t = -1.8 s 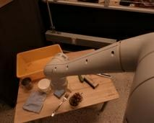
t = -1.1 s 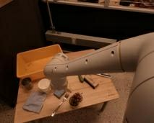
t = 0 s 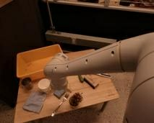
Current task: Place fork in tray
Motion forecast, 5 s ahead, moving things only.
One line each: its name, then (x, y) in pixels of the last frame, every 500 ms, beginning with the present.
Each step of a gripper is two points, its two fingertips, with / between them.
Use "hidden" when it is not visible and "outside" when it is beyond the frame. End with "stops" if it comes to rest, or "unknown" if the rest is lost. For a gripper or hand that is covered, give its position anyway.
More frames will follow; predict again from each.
robot's right gripper: (68, 92)/(48, 95) (68, 91)/(48, 93) (68, 92)/(48, 94) (65, 96)/(46, 98) (66, 99)/(47, 101) (65, 101)/(46, 102) (65, 103)/(46, 103) (64, 104)/(46, 105) stops

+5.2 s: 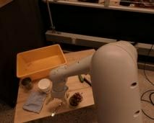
metal fork: (60, 104) (60, 104) (60, 104) (60, 104) (60, 104) (60, 104) (59, 105) (59, 104) (59, 103) (60, 101) (61, 97)
blue-gray sponge: (60, 92) (60, 92) (60, 92) (60, 92) (60, 92) (60, 91) (57, 90) stops
robot's right gripper: (64, 104)/(46, 106) (64, 105)/(46, 107) (65, 106)/(47, 107) (65, 107)/(48, 106) (66, 107)/(49, 106) (63, 108)/(52, 107) (61, 107)/(54, 107) (61, 108)/(53, 108) (62, 106)/(54, 106) (60, 104)/(58, 104) (61, 100)/(59, 100)

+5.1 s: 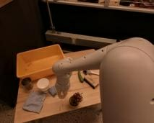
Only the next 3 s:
metal fork: (61, 96) (62, 91) (60, 80) (54, 65) (48, 55) (48, 53) (53, 63)
robot's right gripper: (61, 98)/(60, 98) (61, 92)/(60, 92) (59, 81)/(58, 81) (55, 66)/(53, 66) (49, 55)/(44, 53) (50, 52)/(40, 47) (50, 52)/(40, 47)

